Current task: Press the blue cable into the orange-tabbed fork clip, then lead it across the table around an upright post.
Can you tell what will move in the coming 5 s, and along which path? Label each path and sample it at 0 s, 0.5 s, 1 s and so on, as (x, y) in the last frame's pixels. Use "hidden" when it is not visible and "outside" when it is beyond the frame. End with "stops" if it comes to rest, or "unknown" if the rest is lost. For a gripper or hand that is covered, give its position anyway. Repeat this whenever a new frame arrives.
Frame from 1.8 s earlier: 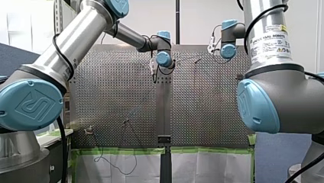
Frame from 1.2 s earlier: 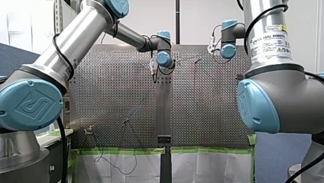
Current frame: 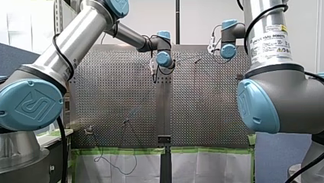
blue cable: (138, 112) (138, 112) (138, 112) (139, 114) (138, 115) (138, 114) (138, 112) (139, 103) (140, 107) (140, 113) (142, 114)
robot's left gripper: (172, 65) (172, 65) (172, 65) (174, 74) (174, 74) (174, 74) (174, 66) (171, 46) (174, 60) (175, 71) (175, 74)
robot's right gripper: (225, 48) (225, 48) (225, 48) (225, 48) (219, 55) (216, 56) (218, 46) (220, 34) (223, 44) (223, 57) (220, 79)

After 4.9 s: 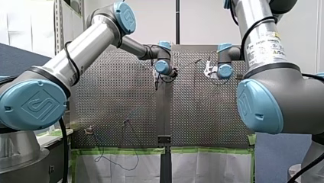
blue cable: (141, 114) (145, 111) (149, 108) (153, 106) (156, 105) (158, 104) stops
robot's left gripper: (175, 73) (174, 75) (175, 76) (176, 76) (176, 76) (175, 76) (172, 76) (171, 70) (172, 65) (173, 41) (180, 43)
robot's right gripper: (221, 74) (222, 95) (225, 111) (228, 123) (232, 136) (236, 152) stops

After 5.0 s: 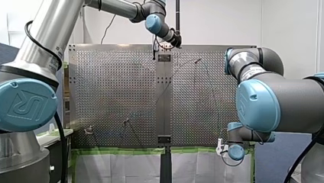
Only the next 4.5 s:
robot's left gripper: (180, 43) (185, 45) (186, 51) (181, 59) (177, 60) (176, 51) (177, 50) (179, 51) (177, 42) (174, 40)

